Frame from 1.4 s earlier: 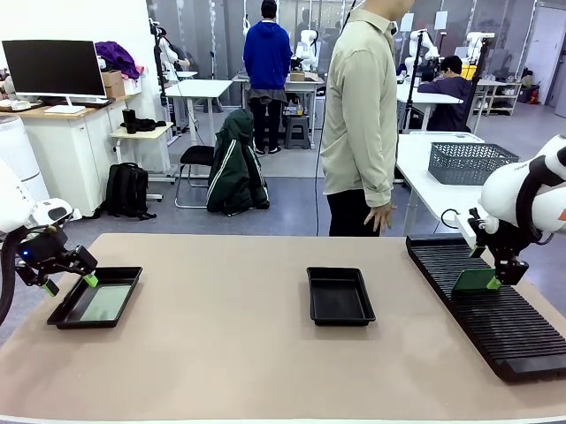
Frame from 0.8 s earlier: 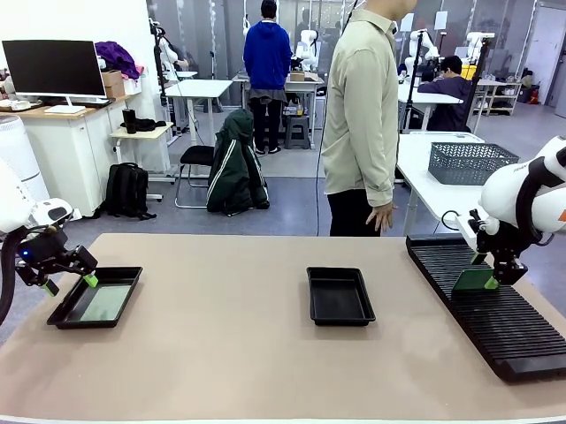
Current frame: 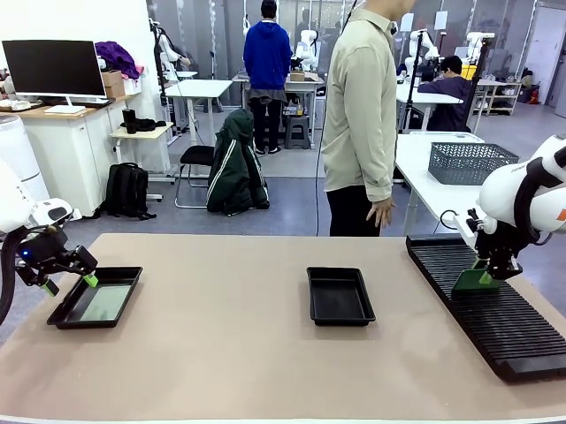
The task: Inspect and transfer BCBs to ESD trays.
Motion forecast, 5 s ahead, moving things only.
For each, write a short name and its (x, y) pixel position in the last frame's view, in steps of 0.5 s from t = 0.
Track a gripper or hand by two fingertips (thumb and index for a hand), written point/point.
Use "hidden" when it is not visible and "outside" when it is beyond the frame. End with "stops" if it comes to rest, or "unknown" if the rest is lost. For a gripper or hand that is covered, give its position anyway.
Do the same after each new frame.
green circuit board: (478, 280) (479, 280) (480, 279) (481, 279) (496, 257) (512, 234) (530, 201) (552, 160) (556, 146) stops
human hand: (395, 205)/(389, 224) (393, 202)/(386, 220) (390, 199)/(383, 215) (387, 196)/(380, 210) (390, 195)/(383, 211) (393, 193)/(386, 211) (393, 193)/(386, 211) (394, 192)/(386, 211) (392, 194)/(387, 201) (390, 192)/(384, 198) (384, 199)/(379, 205)
robot's right gripper: (477, 271)/(483, 281) (481, 274)/(483, 278) (482, 276)/(483, 277) (482, 275)/(482, 276) (490, 264)/(490, 264) (509, 235)/(509, 235) (533, 194)/(534, 195) (559, 152)/(559, 153) (561, 141)/(562, 141) stops

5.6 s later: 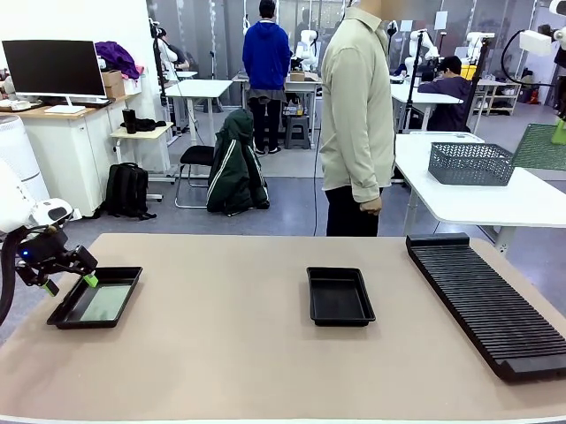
green circuit board: (550, 147) (512, 172) (440, 206) (391, 231) (363, 244) (352, 260) (346, 270) (340, 277) (337, 284) (336, 291) (337, 293)
human hand: (381, 208)/(377, 215) (383, 211)/(378, 217) (382, 213)/(378, 219) (383, 212)/(378, 218) (386, 212)/(381, 218) (392, 211)/(386, 217) (394, 206)/(387, 212) (387, 199)/(381, 205) stops
robot's right gripper: (552, 144)/(552, 144) (505, 169)/(505, 169) (440, 200)/(439, 200) (393, 224)/(393, 223) (366, 238)/(366, 237) (356, 254)/(355, 254) (350, 266)/(350, 266) (343, 272)/(343, 272) (340, 280)/(339, 280) (339, 287)/(339, 286) (340, 287)/(339, 287)

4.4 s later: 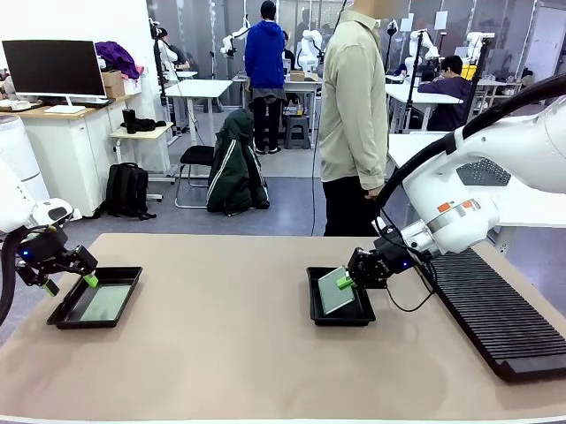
green circuit board: (336, 291) (337, 293) (338, 294) (339, 296) (342, 297) (341, 302) stops
robot's right gripper: (339, 286)/(339, 286) (339, 287)/(339, 287) (342, 290)/(338, 285) (348, 292)/(334, 278) (357, 292)/(333, 273) (360, 287)/(332, 270) (371, 282)/(338, 269) (378, 280)/(343, 269) stops

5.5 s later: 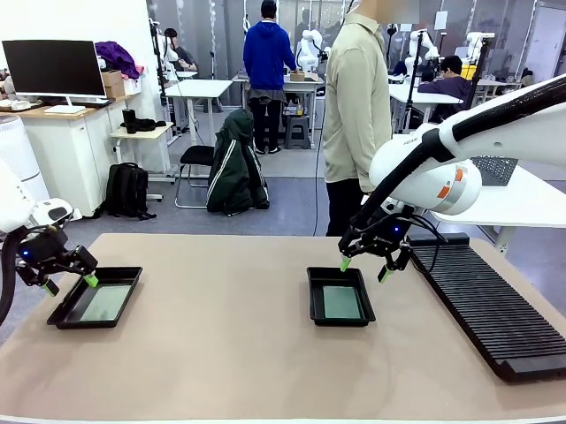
human hand: (386, 198)/(381, 208) (387, 201)/(381, 210) (388, 205)/(382, 214) (389, 209)/(383, 217) (385, 214)/(378, 222) (389, 215)/(384, 223) stops
robot's left gripper: (93, 285)/(59, 292) (100, 271)/(61, 279) (139, 254)/(97, 261) (197, 252)/(153, 258) (253, 254)/(209, 257) (302, 258)/(259, 257) (331, 268)/(290, 265) (331, 275)/(292, 272) (331, 281)/(293, 278) (330, 289)/(294, 285) (329, 291)/(294, 288)
robot's right gripper: (379, 280)/(344, 269) (393, 270)/(359, 254) (425, 270)/(394, 251) (443, 270)/(414, 250) stops

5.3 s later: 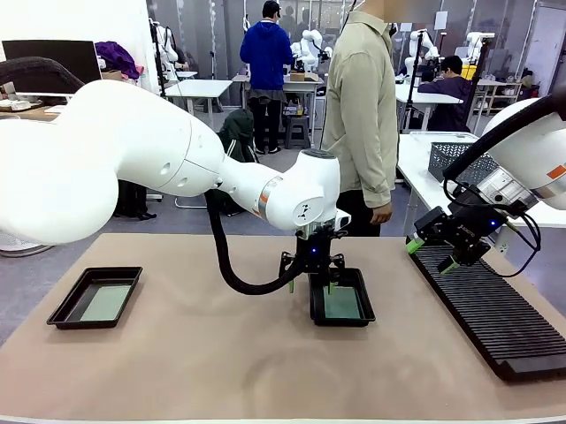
green circuit board: (341, 302) (341, 302) (341, 302) (341, 303) (341, 303) (341, 304) (341, 304) (334, 302) (309, 299) (267, 296) (230, 295)
black ESD tray: (340, 296) (340, 296) (340, 296) (340, 296) (340, 297) (340, 298) (339, 298) (333, 296) (307, 292) (263, 289) (224, 288)
robot's left gripper: (329, 291)/(294, 289) (327, 293)/(297, 291) (324, 293)/(303, 291) (314, 293)/(311, 293) (313, 293)/(312, 293) (314, 293)/(313, 293) (314, 293)/(313, 293) (311, 287)/(310, 287) (283, 283)/(282, 283) (240, 283)/(239, 283) (200, 281)/(199, 281)

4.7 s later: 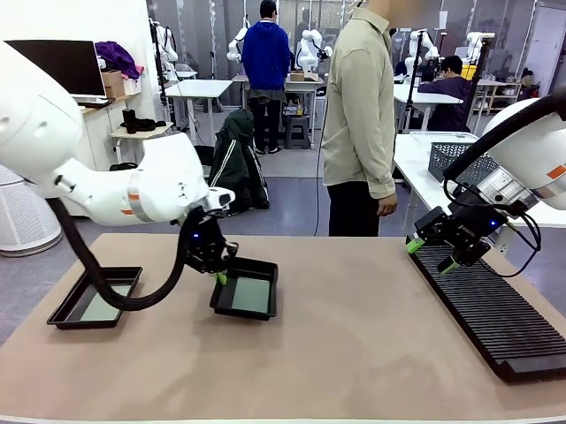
green circuit board: (251, 295) (216, 295) (200, 298) (189, 301) stops
black ESD tray: (246, 288) (210, 288) (192, 291) (182, 294) stops
human hand: (397, 206)/(392, 214) (394, 201)/(387, 209) (391, 199)/(385, 207) (390, 198)/(383, 205) (389, 197)/(383, 205) (388, 197)/(383, 205) (386, 199)/(381, 207) (386, 201)/(380, 209) (387, 204)/(382, 212) (386, 209)/(381, 217) (390, 213)/(385, 221)
robot's left gripper: (224, 281)/(223, 282) (186, 282)/(185, 282) (163, 285)/(162, 285) (160, 290)/(159, 290) (162, 292)/(161, 292) (163, 295)/(161, 296) (163, 295)/(162, 295) (165, 295)/(159, 296) (170, 292)/(154, 295) (177, 285)/(143, 291) (176, 272)/(139, 276)

